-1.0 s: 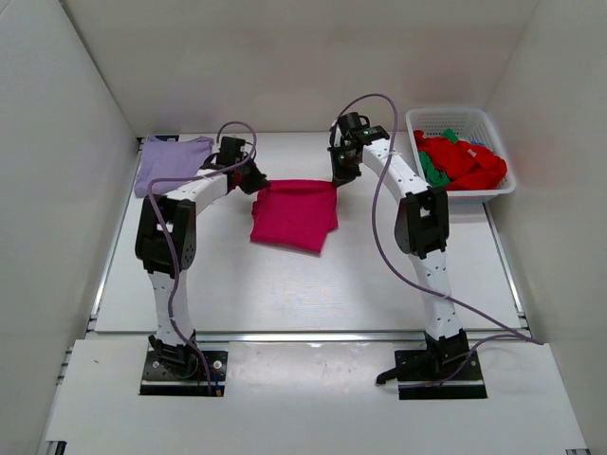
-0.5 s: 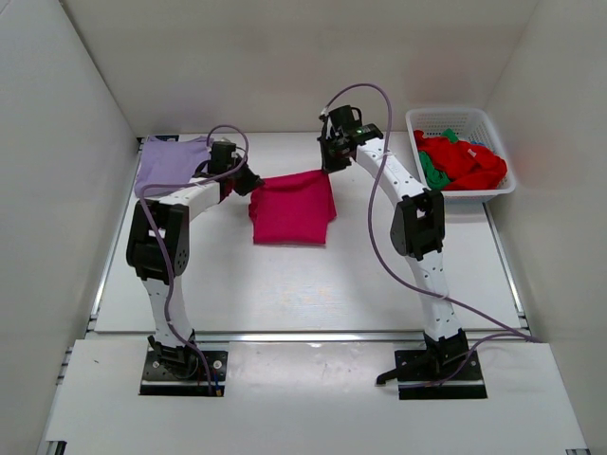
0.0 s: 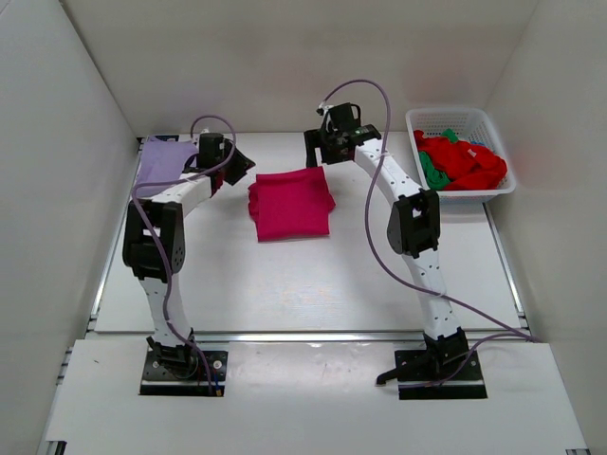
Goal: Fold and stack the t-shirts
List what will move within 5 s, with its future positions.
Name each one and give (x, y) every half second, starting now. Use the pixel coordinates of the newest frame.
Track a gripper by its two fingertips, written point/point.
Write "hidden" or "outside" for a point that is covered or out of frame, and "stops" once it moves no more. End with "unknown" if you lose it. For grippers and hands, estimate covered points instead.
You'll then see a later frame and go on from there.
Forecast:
magenta t-shirt: (291, 205) (291, 205) (291, 205) (291, 205) (284, 192) (270, 173) (245, 161) (220, 160) (193, 154) (182, 149) (180, 159)
robot's left gripper: (244, 176)/(253, 166) (228, 204)/(248, 188) (241, 209)/(265, 197) (249, 213)/(274, 204) (261, 211)/(261, 211) (250, 177)/(253, 177) (230, 144)/(232, 144) (198, 143)/(200, 143) (169, 139)/(172, 139) (155, 134)/(157, 133) (150, 156)/(157, 153)
robot's right gripper: (309, 167)/(330, 163) (331, 166)/(360, 159) (347, 205)/(377, 198) (354, 198)/(383, 194) (358, 199)/(387, 195) (356, 201)/(384, 198) (355, 202)/(383, 199) (353, 204)/(380, 200) (346, 210)/(373, 207) (343, 215)/(369, 210) (338, 215)/(364, 210)

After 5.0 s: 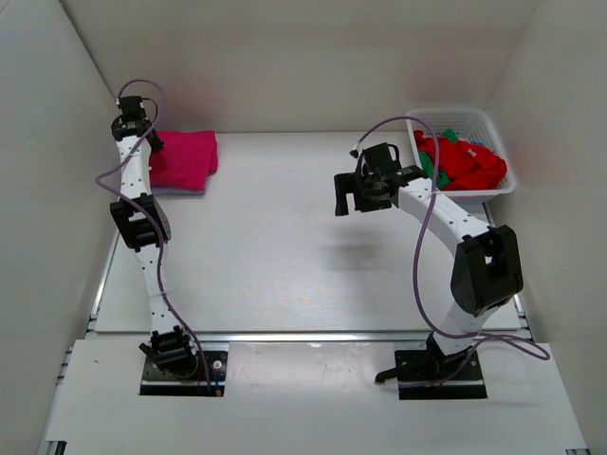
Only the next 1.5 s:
robot's left gripper: (149, 156)/(157, 152) (139, 156)/(152, 149) (118, 147)/(141, 133) (143, 133)/(172, 120)
robot's right gripper: (337, 215)/(364, 211) (334, 214)/(362, 209) (347, 214)/(378, 211) (368, 224)/(402, 222)

